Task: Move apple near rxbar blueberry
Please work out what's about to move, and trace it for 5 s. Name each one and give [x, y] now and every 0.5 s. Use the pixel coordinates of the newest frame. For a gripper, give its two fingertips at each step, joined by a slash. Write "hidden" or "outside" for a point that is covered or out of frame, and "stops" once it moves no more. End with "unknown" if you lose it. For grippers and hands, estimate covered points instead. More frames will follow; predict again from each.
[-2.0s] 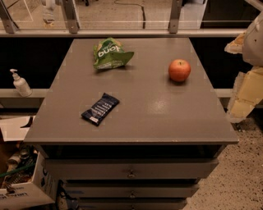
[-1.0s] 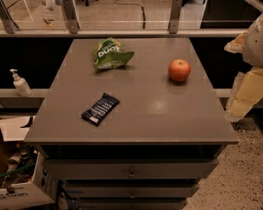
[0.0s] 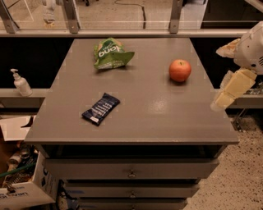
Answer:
red apple: [180, 71] [180, 71] [180, 71] [180, 71] [180, 71] [180, 71] [180, 71] [180, 71] [179, 69] [177, 68] [171, 67]
robot gripper: [214, 108]/[217, 52] [204, 103]/[208, 54] [201, 101]/[207, 54] [194, 100]/[202, 55] [190, 96]/[198, 52] [186, 91]/[195, 50] [182, 87]/[191, 49] [178, 84]/[187, 53] [176, 80]/[181, 59] [174, 78]/[179, 58] [168, 78]/[173, 58]

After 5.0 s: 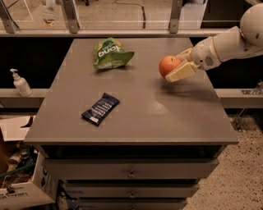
red apple: [171, 67] [164, 69] [157, 74] [149, 80] [137, 87] [133, 88] [127, 89] [126, 89] [126, 91] [128, 92] [129, 93]
robot gripper: [168, 78]/[173, 58] [161, 81]/[166, 60] [155, 85]/[160, 64] [148, 91]/[151, 69] [137, 100]/[139, 76] [134, 101]/[135, 78] [128, 103]/[130, 79] [126, 103]/[128, 79] [127, 105]/[129, 80] [129, 106]/[130, 81] [130, 107]/[131, 82]

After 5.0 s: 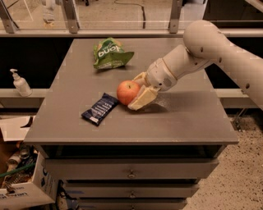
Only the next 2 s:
robot gripper: [130, 107]/[131, 82] [131, 108]/[132, 82] [131, 109]/[132, 82] [137, 110]/[133, 78] [143, 112]/[134, 74]

